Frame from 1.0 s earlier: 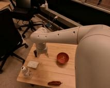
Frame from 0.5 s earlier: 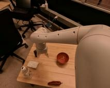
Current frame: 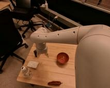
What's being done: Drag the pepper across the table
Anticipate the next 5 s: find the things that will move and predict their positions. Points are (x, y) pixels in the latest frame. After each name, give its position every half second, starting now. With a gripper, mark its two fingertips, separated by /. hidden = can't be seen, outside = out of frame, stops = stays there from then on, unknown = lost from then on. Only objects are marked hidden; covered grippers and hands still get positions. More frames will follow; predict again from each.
robot's right gripper: (39, 57)/(50, 56) (39, 57)/(50, 56) (39, 57)/(50, 56) (39, 58)/(49, 54) (43, 57)/(51, 49) (48, 63)/(56, 55) (49, 64)/(56, 56) (49, 64)/(56, 56) (49, 69)/(56, 60) (52, 80)/(57, 69) (54, 85)/(57, 73)

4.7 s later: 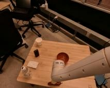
dark red pepper: (55, 83) (55, 83) (55, 83) (55, 83) hidden hidden (51, 80) (51, 77) (50, 74) (49, 71) (48, 69)
robot's right gripper: (53, 83)/(56, 71) (54, 86)/(57, 74) (53, 87)/(55, 76) (53, 84)/(54, 79) (52, 84)/(53, 79) (51, 83)/(52, 78) (49, 80)/(50, 75) (49, 77)/(50, 73) (49, 74)/(50, 70) (48, 72)/(49, 68) (47, 70)/(48, 66)

